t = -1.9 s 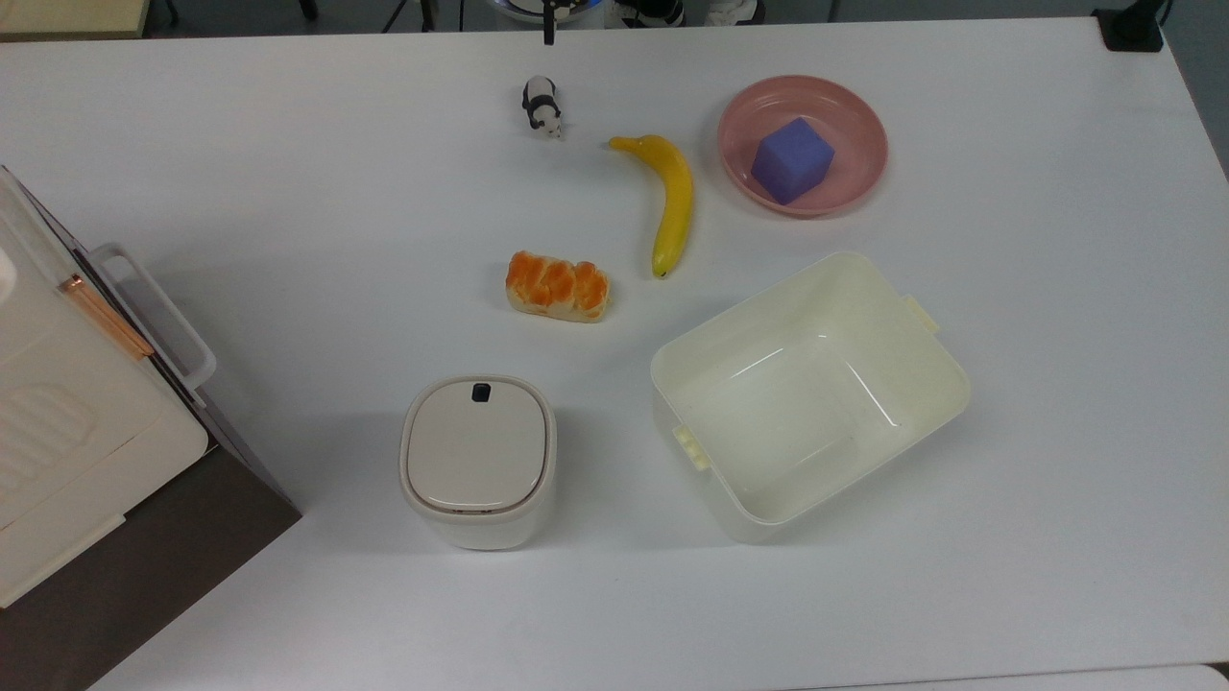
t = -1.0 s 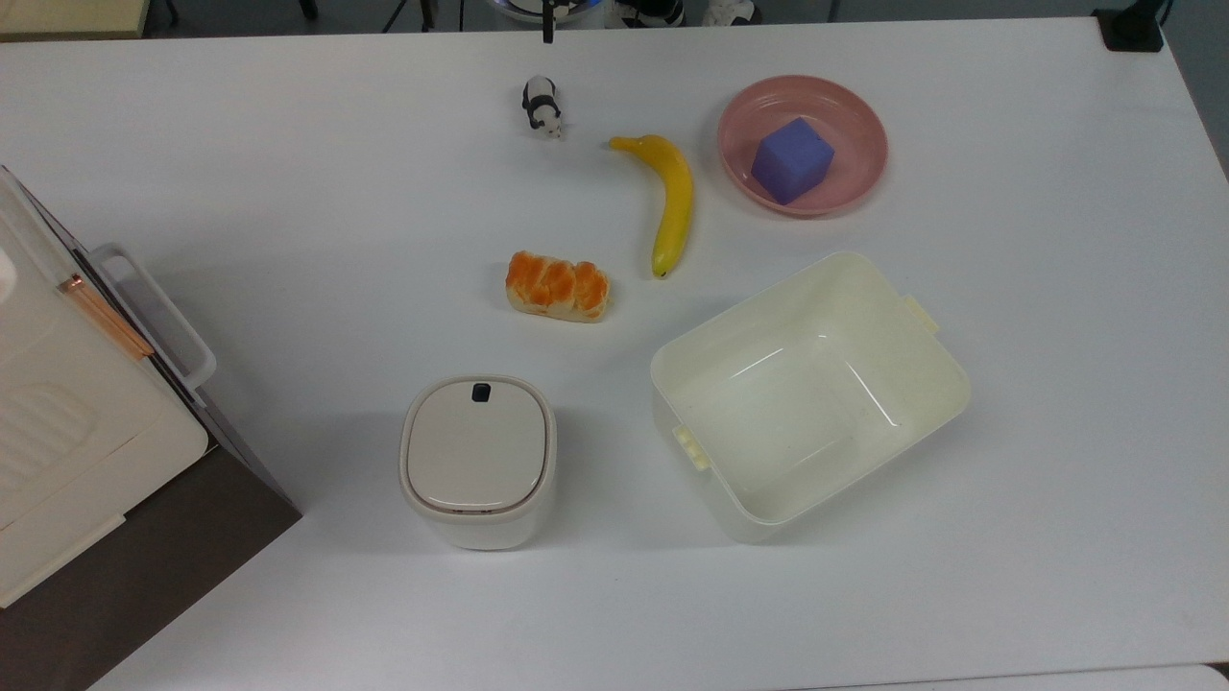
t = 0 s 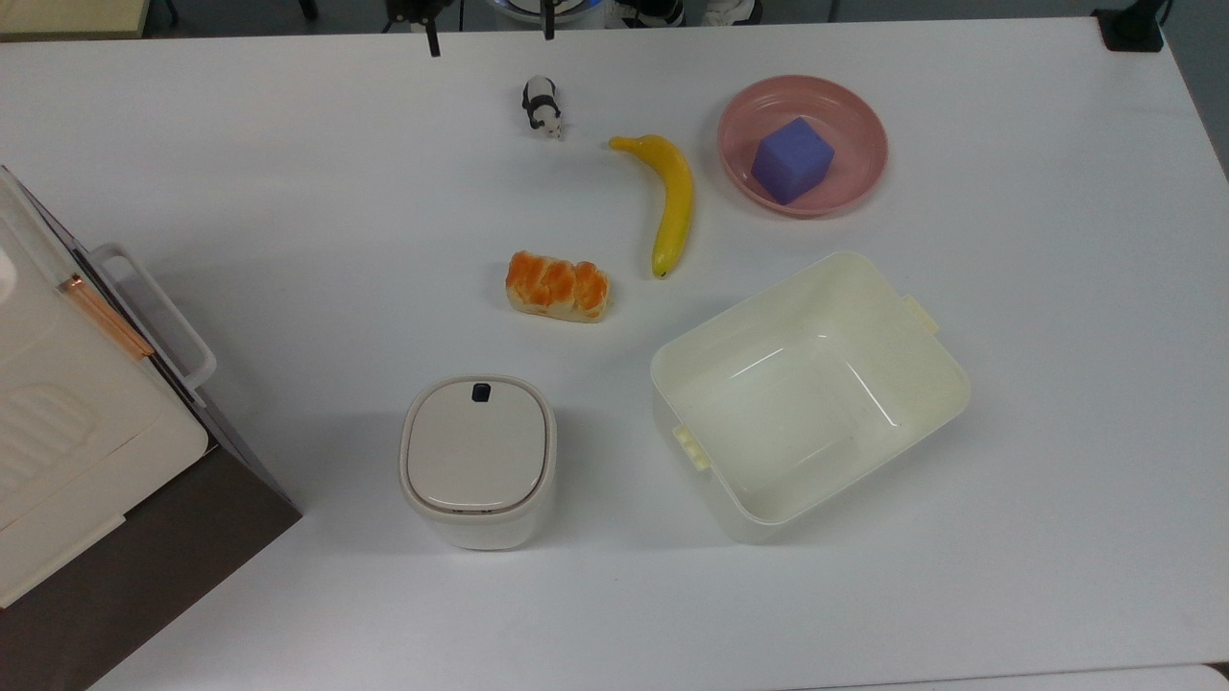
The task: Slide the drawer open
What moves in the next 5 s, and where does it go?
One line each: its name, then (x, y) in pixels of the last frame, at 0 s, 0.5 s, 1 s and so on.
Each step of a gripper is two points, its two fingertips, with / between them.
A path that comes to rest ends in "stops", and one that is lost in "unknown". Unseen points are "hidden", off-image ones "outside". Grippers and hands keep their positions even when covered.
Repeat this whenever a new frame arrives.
gripper: (437, 49)/(540, 34) (376, 97)/(474, 67) (322, 220)/(410, 182) (251, 269)/(342, 237) (218, 284)/(311, 255) (218, 288)/(311, 258) (213, 291)/(304, 260) (182, 305)/(271, 277) (158, 312)/(234, 288) (154, 317)/(205, 298) (167, 313)/(181, 308)

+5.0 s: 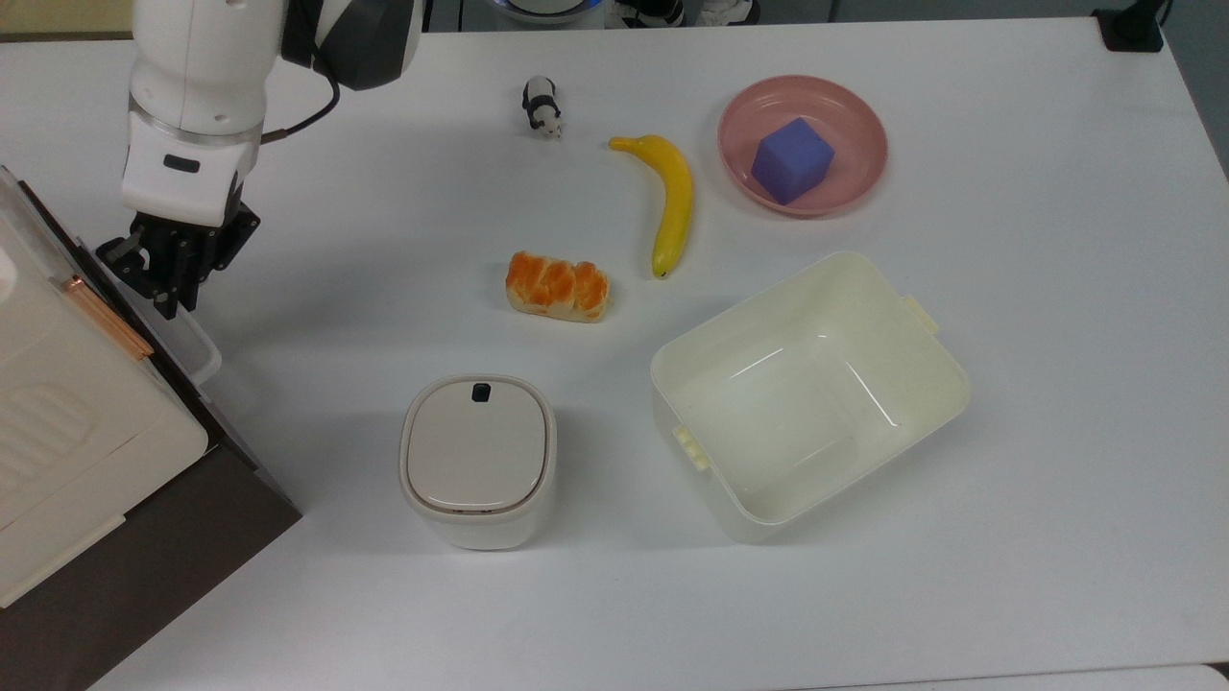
wooden drawer with white handle: (90, 353) (91, 353) (98, 350) (132, 332) (168, 313) (196, 299) stops
gripper: (167, 313)/(181, 308) (167, 313)/(181, 308) (171, 311)/(185, 308) (207, 291)/(221, 288) (253, 270)/(266, 267) (282, 262)/(308, 255) (341, 208)/(429, 179) (393, 150)/(490, 130) (419, 112)/(525, 112) stops

